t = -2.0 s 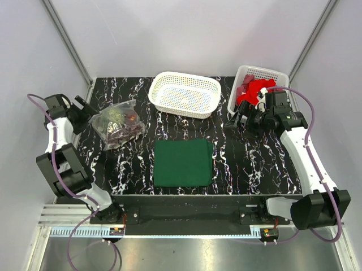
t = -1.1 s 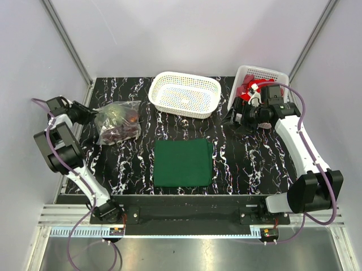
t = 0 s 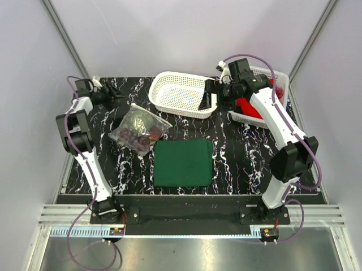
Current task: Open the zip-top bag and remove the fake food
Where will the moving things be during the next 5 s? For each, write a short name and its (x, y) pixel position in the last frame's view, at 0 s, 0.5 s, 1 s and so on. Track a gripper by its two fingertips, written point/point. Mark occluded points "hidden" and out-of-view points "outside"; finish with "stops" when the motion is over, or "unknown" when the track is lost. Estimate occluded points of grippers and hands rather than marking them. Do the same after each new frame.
robot's left gripper: (121, 104)/(126, 95) (138, 108)/(140, 105) (133, 95)/(134, 95) (139, 99)/(139, 98) (136, 105)/(141, 101) (133, 111)/(137, 108) (138, 108)/(138, 108) stops
robot's right gripper: (200, 109)/(216, 111) (195, 109)/(210, 112) (180, 100)/(194, 103) (145, 104)/(154, 103) (141, 119)/(141, 119) (147, 117)/(147, 117) (142, 108)/(147, 108) (140, 105)/(143, 105) (142, 106)/(148, 106) (141, 103)/(143, 103) (142, 105)/(142, 105)

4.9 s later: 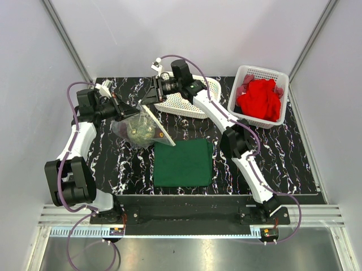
clear zip-top bag of fake food: (141, 128) (140, 128) (138, 125) (133, 121) (130, 118) (133, 120) (136, 118) (136, 123) (137, 128) (137, 127) (135, 125)
robot's left gripper: (140, 111)/(140, 111) (139, 108)/(141, 106) (137, 103)/(137, 103) (119, 97)/(119, 97) (116, 94)/(116, 94) (122, 98)/(122, 98) (127, 97)/(127, 97) (133, 101)/(135, 98) (132, 105)/(132, 105) (132, 104)/(132, 104) (132, 98)/(132, 98)
robot's right gripper: (141, 104)/(142, 104) (141, 104)/(141, 104) (142, 106)/(142, 106) (150, 119)/(150, 119) (156, 132)/(161, 132) (148, 108)/(156, 108) (149, 113)/(151, 113) (140, 122)/(140, 122) (149, 118)/(150, 119) (153, 125)/(157, 125) (147, 128)/(148, 128)

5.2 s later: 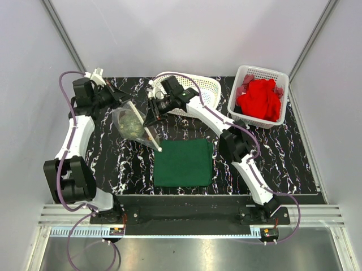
clear zip-top bag of fake food: (134, 124) (135, 123) (136, 124) (137, 125) (141, 126) (144, 127) stops
robot's left gripper: (133, 96)/(133, 96) (129, 96)/(133, 92) (120, 113)/(136, 106) (131, 111)/(138, 108) (138, 109)/(138, 109) stops
robot's right gripper: (144, 126)/(146, 127) (144, 126)/(144, 126) (142, 123)/(142, 123) (141, 128)/(141, 128) (144, 130)/(150, 130) (143, 127)/(146, 127) (139, 125)/(140, 125) (151, 126)/(154, 127) (145, 127)/(147, 128) (147, 129)/(148, 129) (148, 131)/(149, 132)

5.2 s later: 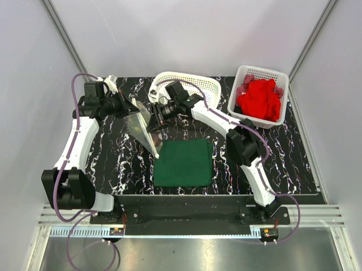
clear zip-top bag of fake food: (144, 127) (143, 125) (140, 123) (137, 119) (134, 131) (133, 132) (133, 133) (134, 135) stops
robot's left gripper: (139, 110)/(139, 110) (127, 117)/(141, 110) (123, 123)/(134, 118) (118, 118)/(118, 118) (126, 121)/(126, 121) (130, 119)/(130, 119) (131, 119)/(131, 119) (134, 118)/(134, 118) stops
robot's right gripper: (146, 132)/(148, 133) (141, 122)/(141, 122) (143, 125)/(143, 125) (149, 117)/(149, 117) (158, 120)/(162, 120) (146, 127)/(149, 127) (145, 143)/(149, 142) (145, 145)/(154, 142) (147, 141)/(159, 138) (139, 127)/(152, 127) (148, 143)/(152, 143)

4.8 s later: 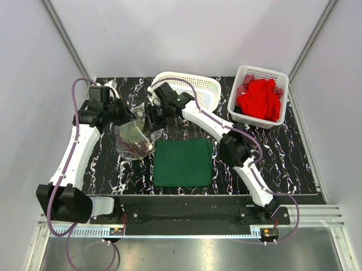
clear zip-top bag of fake food: (136, 134) (135, 135) (135, 137) (133, 139) (131, 140) (130, 139) (131, 137) (133, 136) (134, 136) stops
robot's left gripper: (136, 117)/(136, 117) (137, 117)/(137, 117) (138, 118)/(138, 118) (137, 123)/(137, 123) (137, 122)/(137, 122) (134, 121)/(134, 121) (135, 116)/(135, 116) (136, 116)/(136, 116) (141, 115)/(141, 115) (146, 117)/(146, 117) (146, 118)/(146, 118)
robot's right gripper: (144, 132)/(149, 132) (145, 143)/(152, 143) (142, 145)/(151, 145) (142, 153)/(151, 152) (142, 153)/(146, 152) (145, 147)/(145, 147) (146, 127)/(147, 127) (139, 118)/(140, 118) (146, 125)/(148, 125) (149, 120)/(150, 120) (150, 124)/(154, 122)

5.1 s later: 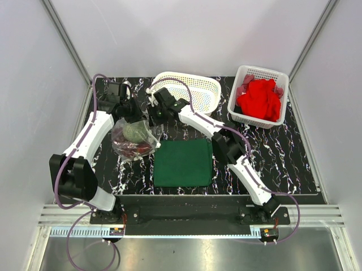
robot's left gripper: (146, 118)/(146, 118) (145, 117)/(145, 117) (148, 118)/(148, 118) (146, 114)/(146, 114) (151, 114)/(151, 114) (147, 117)/(153, 114) (130, 140)/(131, 139) (131, 152)/(131, 152) (135, 149)/(135, 149) (139, 151)/(139, 151) (137, 127)/(150, 121)
robot's right gripper: (150, 125)/(154, 124) (148, 140)/(151, 139) (148, 141)/(151, 141) (151, 138)/(154, 139) (142, 147)/(148, 148) (140, 147)/(146, 149) (140, 147)/(147, 149) (139, 147)/(147, 151) (140, 148)/(147, 151) (140, 147)/(147, 151) (145, 150)/(145, 150)

